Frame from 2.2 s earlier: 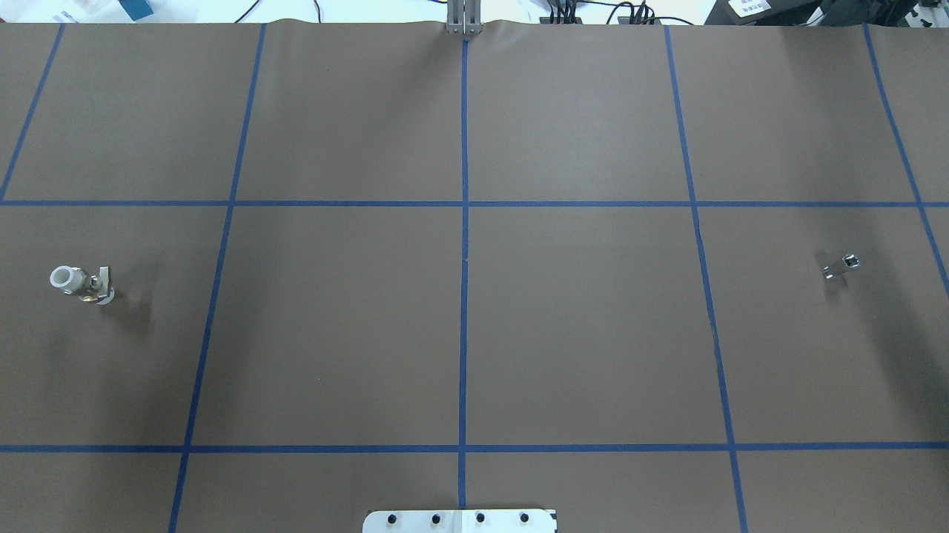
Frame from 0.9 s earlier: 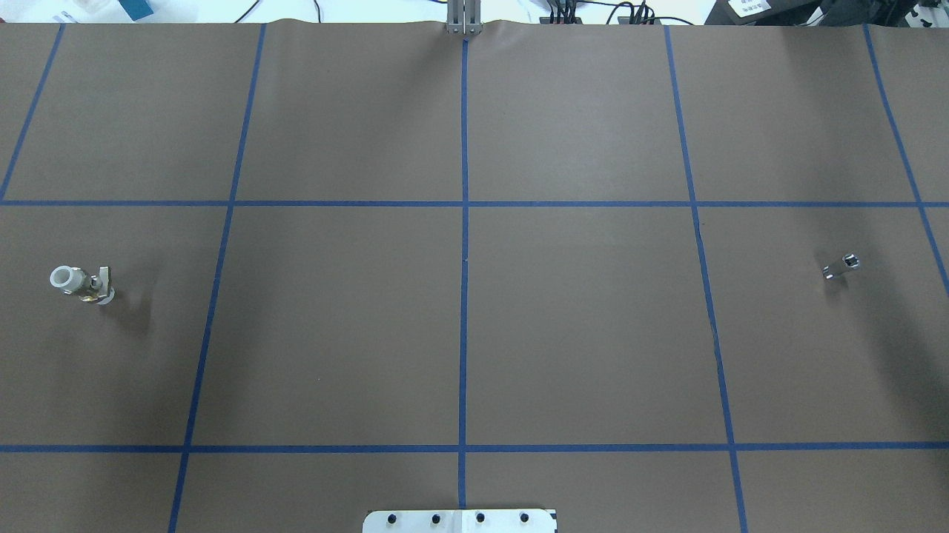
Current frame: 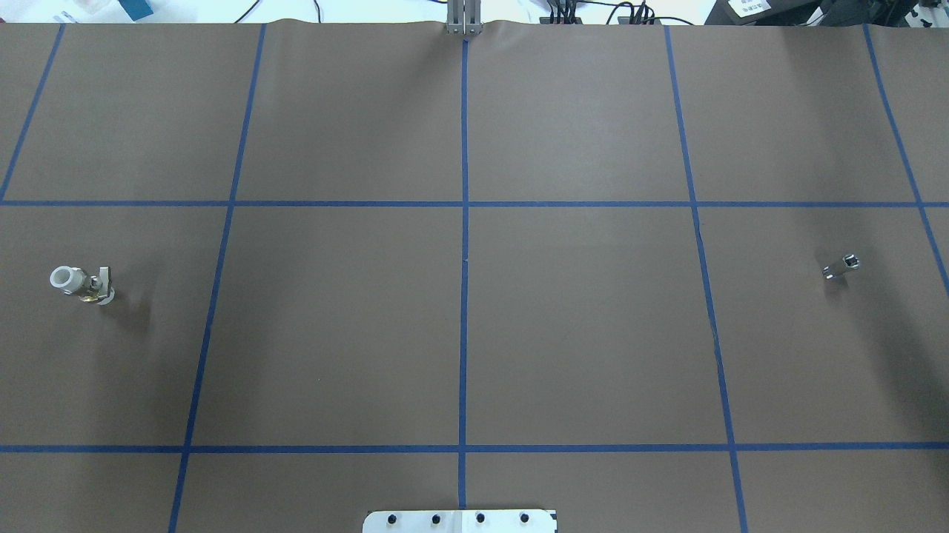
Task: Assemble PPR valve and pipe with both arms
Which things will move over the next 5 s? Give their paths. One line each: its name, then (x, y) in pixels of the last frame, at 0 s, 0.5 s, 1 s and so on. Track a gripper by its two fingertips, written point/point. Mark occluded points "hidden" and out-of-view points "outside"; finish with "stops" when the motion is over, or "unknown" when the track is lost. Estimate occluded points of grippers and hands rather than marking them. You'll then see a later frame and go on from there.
white PPR valve with metal body: (85, 286) (85, 286) (85, 286) (85, 286) (85, 286) (88, 288) (99, 288) (233, 265) (362, 232) (445, 203) (463, 205)
robot's left gripper: outside (6, 266)/(61, 273) (32, 276)/(87, 284) (34, 271)/(90, 280) (42, 269)/(93, 277) (60, 275)/(81, 278) (84, 268)/(106, 270) (227, 242)/(250, 241) (373, 215)/(397, 214) (441, 189)/(463, 188) (446, 199)/(468, 199)
robot's right gripper: outside outside outside outside outside outside (948, 199)/outside (944, 198)/outside (937, 198)/outside stops

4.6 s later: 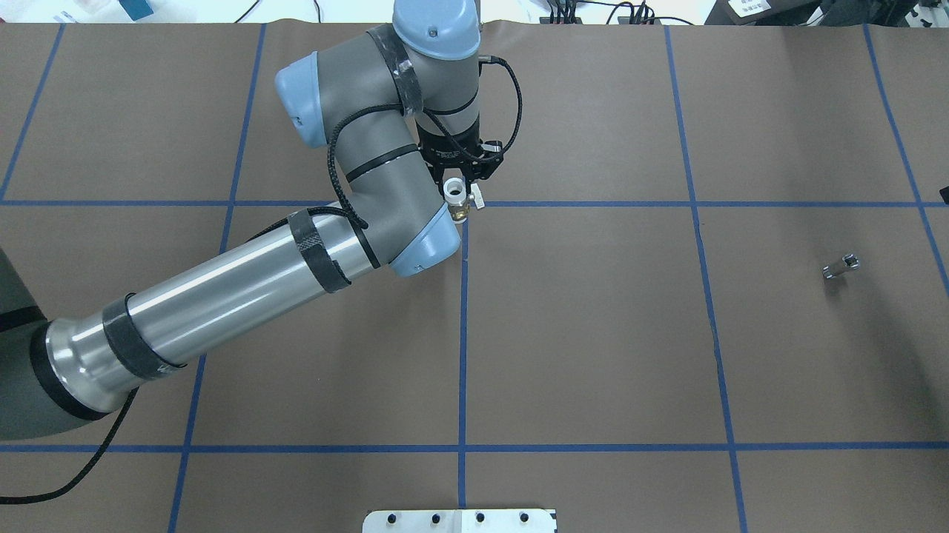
white PPR valve with metal body: (460, 198) (463, 207) (467, 215) (468, 220) (468, 224) stops
robot's left gripper: (443, 190)/(465, 189) (446, 201)/(468, 200) (448, 206)/(469, 206) (451, 212)/(472, 212) (452, 214)/(473, 214) (452, 217)/(473, 217) (448, 218)/(476, 218) (443, 209)/(492, 209) (360, 214)/(421, 214) (281, 219)/(343, 220) (274, 219)/(337, 219)
robot's right gripper: (935, 196)/outside (935, 195)/outside (935, 196)/outside (935, 196)/outside (935, 195)/outside (935, 196)/outside (935, 196)/outside (936, 199)/outside (905, 218)/outside (842, 247)/(891, 231) (830, 253)/(878, 239)

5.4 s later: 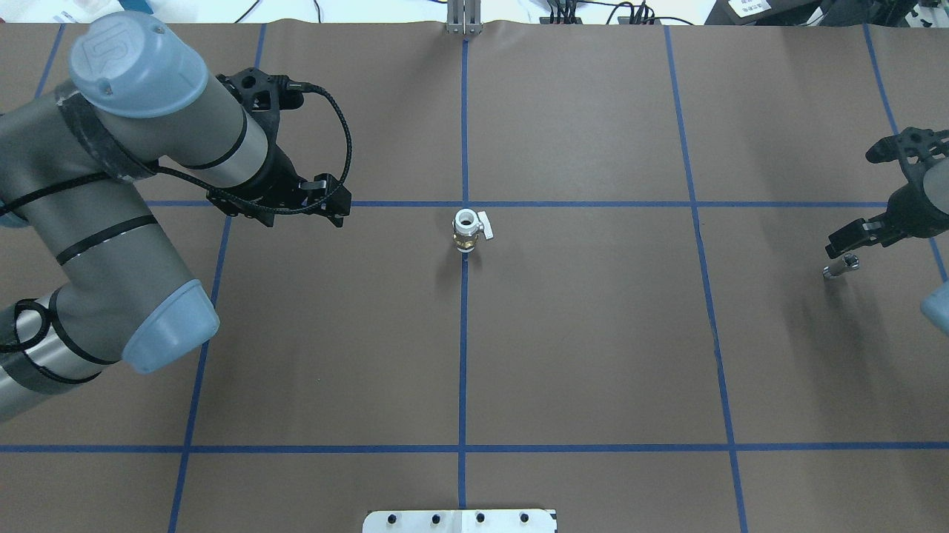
short chrome pipe fitting: (841, 268) (841, 268) (841, 268) (841, 268) (836, 266) (803, 252) (696, 190) (570, 165) (477, 178) (463, 190) (466, 194)
robot's left gripper: (274, 219)/(337, 220) (274, 219)/(337, 220) (274, 219)/(336, 220) (273, 220)/(336, 220) (272, 219)/(336, 220) (270, 217)/(334, 218) (239, 214)/(302, 219) (188, 204)/(250, 215) (152, 202)/(211, 217) stops
robot's right gripper: (820, 253)/(868, 242) (818, 254)/(862, 245) (814, 257)/(858, 247) (816, 260)/(854, 251) (824, 264)/(847, 260) (804, 251)/(817, 249) (695, 182)/(711, 184) (557, 159)/(574, 165) (464, 176)/(480, 183) (452, 194)/(468, 200) (456, 199)/(473, 205)

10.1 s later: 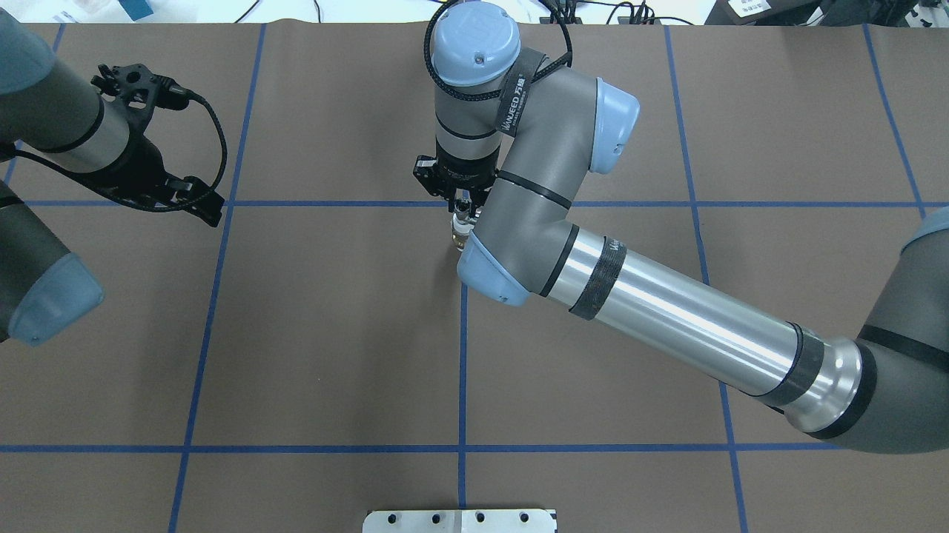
robot's left gripper: (155, 205)/(214, 220) (155, 205)/(214, 220) (155, 204)/(214, 219) (155, 203)/(214, 218) (151, 202)/(211, 216) (113, 198)/(176, 213) outside/(61, 213) outside outside outside outside
robot's right gripper: (451, 210)/(469, 214) (450, 209)/(472, 214) (445, 207)/(473, 213) (427, 196)/(483, 209) (483, 191)/(543, 205) (659, 189)/(720, 195) (837, 195)/(898, 190) (927, 205)/outside outside stops

